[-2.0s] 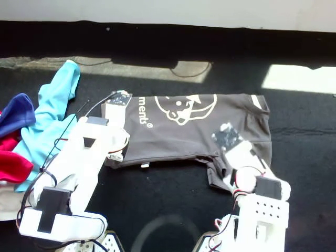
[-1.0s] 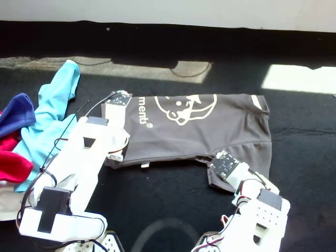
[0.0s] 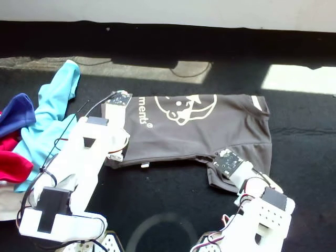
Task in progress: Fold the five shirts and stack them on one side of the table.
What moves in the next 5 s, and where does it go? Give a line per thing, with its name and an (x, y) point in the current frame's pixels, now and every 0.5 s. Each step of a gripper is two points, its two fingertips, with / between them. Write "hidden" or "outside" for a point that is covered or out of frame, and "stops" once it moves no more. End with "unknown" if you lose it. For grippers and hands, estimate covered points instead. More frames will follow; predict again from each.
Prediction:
dark gray printed shirt: (195, 135) (195, 135) (193, 133) (188, 130) (185, 128) stops
left gripper: (111, 159)/(107, 158) (111, 159)/(107, 158) (111, 159)/(107, 158) (111, 159)/(107, 158) (111, 159)/(107, 158) (111, 159)/(107, 158) (111, 159)/(107, 158) (111, 159)/(107, 158) (110, 144)/(91, 142) (116, 139)/(92, 138) (115, 137)/(102, 136)
right gripper: (242, 193)/(255, 181) (243, 191)/(248, 185) (249, 175)/(253, 171) (249, 141)/(254, 138) (245, 114)/(250, 112) (247, 111)/(253, 110) (232, 125)/(237, 123) (226, 116)/(232, 115) (242, 114)/(253, 111) (252, 142)/(263, 141) (256, 159)/(265, 159)

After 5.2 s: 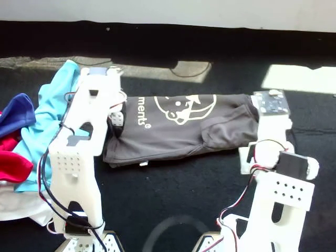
dark gray printed shirt: (184, 128) (162, 126) (178, 124) (195, 121) (208, 119) (208, 121) (208, 122) (211, 124) stops
left gripper: (112, 137)/(107, 135) (90, 126)/(86, 125) (136, 120)/(132, 118) (182, 113)/(178, 111) (219, 111)/(214, 107) (223, 124)/(212, 114) (227, 137)/(210, 122) (219, 130)/(212, 123) (208, 130)/(204, 127) (219, 142)/(216, 139) (208, 130)/(205, 126)
right gripper: (257, 162)/(266, 162) (261, 187)/(268, 189) (260, 191)/(268, 193) (260, 196)/(267, 198) (259, 199)/(267, 201) stops

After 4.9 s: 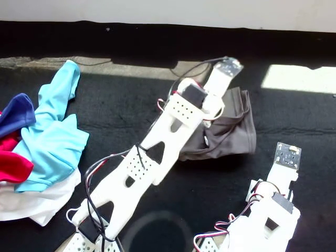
dark gray printed shirt: (211, 124) (211, 125) (212, 125) (212, 125) (212, 125) (211, 125) (211, 125) (236, 115) (259, 110) (279, 106) (288, 104)
left gripper: (205, 127)/(201, 123) (223, 142)/(220, 138) (231, 144)/(227, 141) (208, 128)/(204, 125) (154, 113)/(149, 111) (97, 148)/(92, 147) (95, 164)/(90, 163) (94, 167)/(89, 166) (94, 167)/(89, 166) (94, 167)/(89, 166) (87, 154)/(74, 156)
right gripper: (259, 199)/(267, 201) (259, 199)/(267, 201) (259, 199)/(267, 201) (263, 193)/(271, 195) (270, 158)/(285, 162) (243, 122)/(264, 125) (236, 120)/(248, 121) (260, 113)/(267, 114) (283, 108)/(289, 110) (305, 105)/(310, 107) (315, 102)/(323, 105)

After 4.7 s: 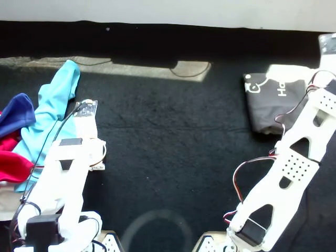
red shirt: (10, 155) (10, 155) (10, 155) (10, 155) (35, 143) (66, 127) (121, 125) (174, 141) (168, 149) (163, 150) (163, 150)
light blue shirt: (51, 134) (51, 134) (51, 134) (51, 134) (54, 131) (58, 128) (63, 129) (67, 135) stops
dark blue shirt: (16, 115) (16, 115) (16, 115) (16, 115) (18, 111) (19, 106) stops
left gripper: (94, 167)/(89, 166) (83, 146)/(64, 149) (45, 151)/(21, 160) (37, 159)/(15, 168) (86, 124)/(70, 129) (147, 79)/(138, 79) (211, 68)/(207, 64) (230, 103)/(223, 99) (178, 120)/(165, 118) (130, 124)/(111, 124) (83, 139)/(60, 144)
right gripper: (313, 104)/(318, 106) (316, 100)/(326, 104) (316, 85)/(332, 91) (273, 104)/(298, 105) (264, 133)/(287, 134) (267, 162)/(285, 165) (268, 181)/(283, 185) (267, 183)/(281, 187) (255, 180)/(271, 182) (222, 166)/(242, 163) (178, 132)/(199, 124)

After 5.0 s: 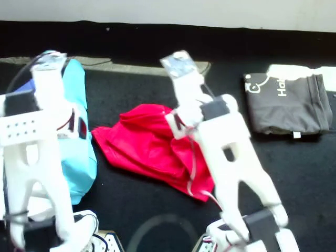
red shirt: (163, 150) (163, 150) (170, 145) (177, 140) (180, 138) (180, 138) (180, 138) (180, 138) (180, 138) (176, 129) (163, 134)
light blue shirt: (68, 137) (68, 137) (62, 135) (55, 133) (51, 134) (47, 137) (45, 139) stops
left gripper: (83, 139)/(60, 144) (77, 166)/(63, 170) (56, 164)/(44, 168) (35, 162)/(26, 167) (72, 163)/(63, 164) (147, 165)/(136, 161) (198, 170)/(185, 162) (210, 179)/(197, 169) (223, 188)/(208, 176) (198, 154)/(195, 151) (116, 143)/(111, 141)
right gripper: (178, 132)/(199, 124) (147, 129)/(166, 116) (191, 106)/(211, 100) (235, 84)/(257, 83) (270, 90)/(291, 95) (300, 117)/(318, 125) (319, 132)/(334, 143) outside outside outside (281, 123)/(302, 131)

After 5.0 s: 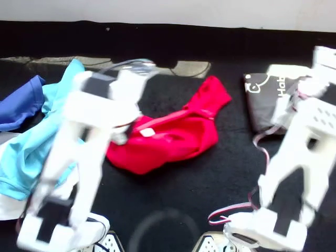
red shirt: (163, 134) (143, 138) (144, 137) (147, 128) (157, 95) (179, 92) (187, 123) (181, 151) stops
left gripper: (116, 143)/(111, 141) (74, 150)/(69, 149) (74, 150)/(69, 148) (73, 144)/(69, 142) (76, 93)/(71, 91) (94, 101)/(89, 99) (107, 142)/(102, 140) (110, 165)/(105, 163) stops
right gripper: (281, 123)/(302, 131) (198, 90)/(221, 90) (184, 95)/(200, 92) (202, 82)/(207, 81) (243, 57)/(248, 58) (272, 57)/(277, 59) (263, 112)/(269, 113) (241, 178)/(246, 178) (241, 181)/(247, 180) (243, 183)/(248, 182) (245, 179)/(252, 177)

